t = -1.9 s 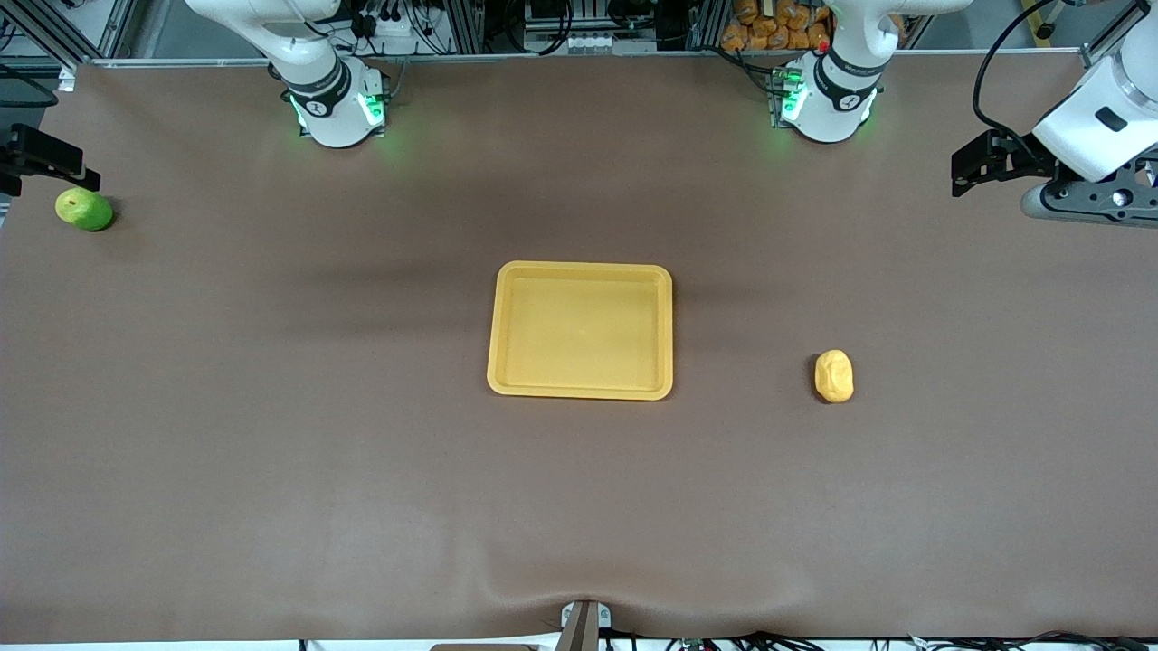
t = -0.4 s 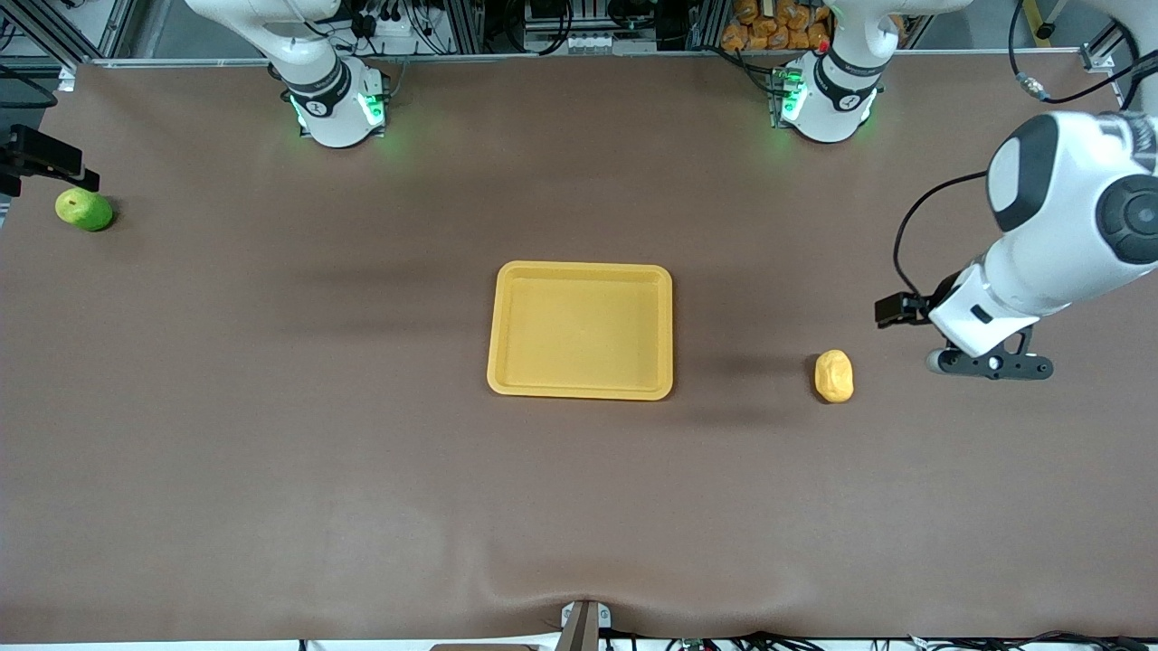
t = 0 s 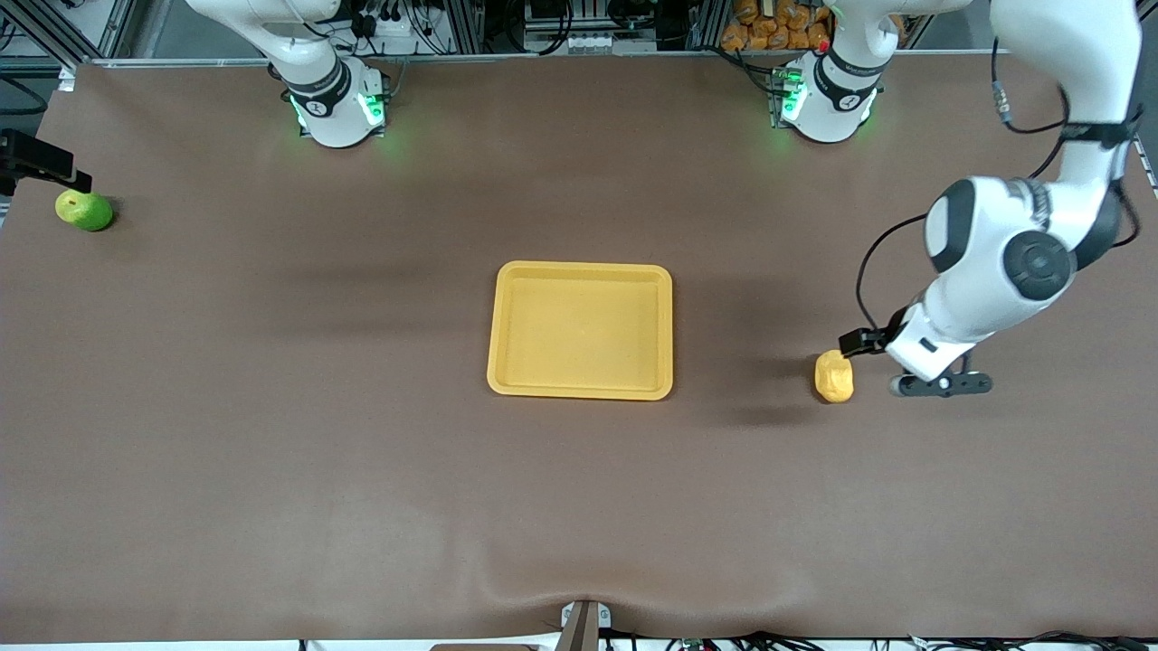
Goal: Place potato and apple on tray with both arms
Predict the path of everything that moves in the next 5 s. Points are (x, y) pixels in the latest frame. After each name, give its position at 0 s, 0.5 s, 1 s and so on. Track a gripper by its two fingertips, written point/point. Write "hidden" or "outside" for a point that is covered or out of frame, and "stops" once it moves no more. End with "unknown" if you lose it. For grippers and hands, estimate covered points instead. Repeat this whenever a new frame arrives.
yellow potato: (834, 376) (834, 376) (834, 376) (851, 381) (868, 367) hidden hidden hidden hidden hidden (633, 336)
robot's left gripper: (851, 358)/(905, 355) (819, 364)/(867, 362) (809, 377)/(854, 375) (826, 386)/(852, 385) (868, 375)/(899, 374) (789, 331)/(821, 329) (707, 302)/(738, 298) (641, 306)/(670, 303) (621, 326)/(649, 324) (623, 337)/(649, 336) (611, 347)/(659, 344)
robot's right gripper: (18, 189)/(90, 186) (29, 201)/(97, 200) (27, 219)/(89, 225) (5, 214)/(63, 228) outside/(53, 223) outside/(38, 226) outside/(41, 215) outside/(47, 215) (24, 207)/(69, 216) (49, 203)/(90, 212) (65, 203)/(100, 208)

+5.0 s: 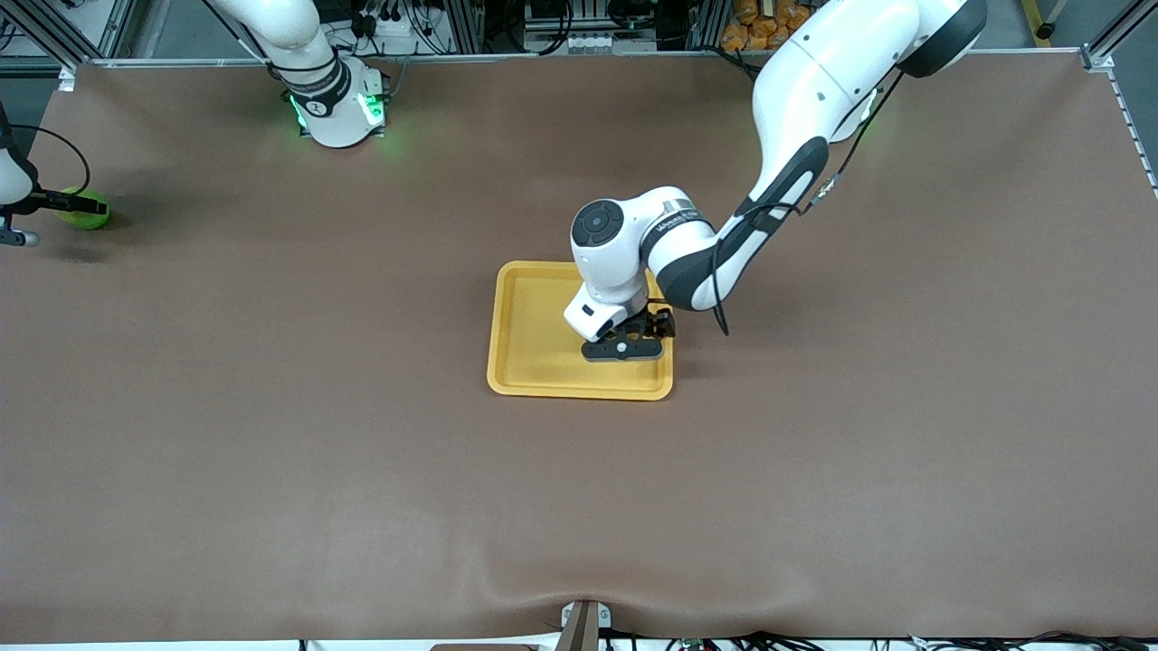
green apple: (83, 208) (80, 231) (76, 254) (104, 283) (163, 300) (227, 309) (293, 316) (359, 322) (436, 317) (488, 319) (521, 328)
robot's left gripper: (611, 346)/(659, 343) (677, 378)/(731, 363) (817, 405)/(875, 388) (870, 383)/(934, 374) (898, 335)/(962, 331) (940, 311)/(1008, 311) (979, 245)/(1056, 245) (992, 235)/(1072, 235) (1010, 239)/(1088, 233) (1030, 227)/(1111, 218) (965, 251)/(1043, 244)
robot's right gripper: (64, 203)/(101, 208) (62, 221)/(98, 221) (50, 254)/(89, 249) (84, 280)/(122, 277) (139, 301)/(176, 304) (203, 307)/(238, 316) (271, 312)/(306, 326) (344, 310)/(380, 330) (422, 304)/(455, 328) (476, 305)/(505, 332) (513, 314)/(540, 341)

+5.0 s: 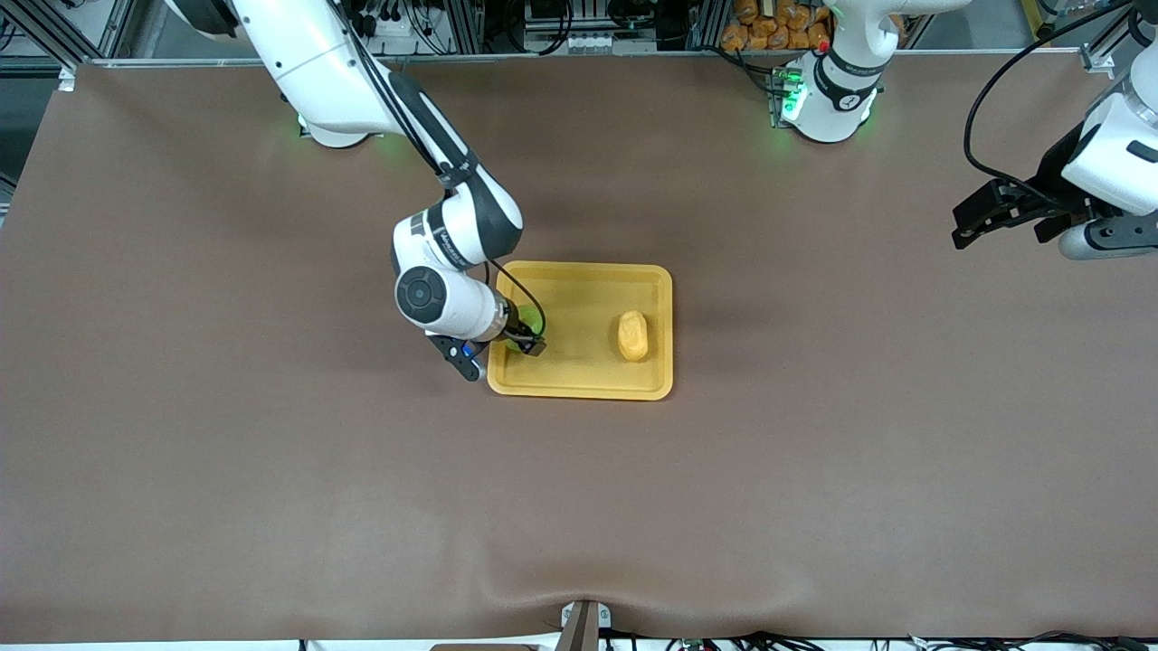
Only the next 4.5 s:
robot's left gripper: (965, 251)/(1042, 244) (987, 243)/(1064, 233) (981, 241)/(1056, 232) (980, 242)/(1058, 238) (990, 239)/(1068, 239) (1020, 222)/(1101, 225) (996, 235)/(1074, 240) (972, 241)/(1050, 246) stops
robot's right gripper: (512, 313)/(540, 340) (520, 312)/(550, 345) (495, 310)/(527, 345) (446, 309)/(480, 347) (354, 267)/(394, 311) (258, 247)/(308, 287) (161, 229)/(223, 254) (90, 185)/(158, 198) (75, 186)/(147, 187) (51, 200)/(125, 193)

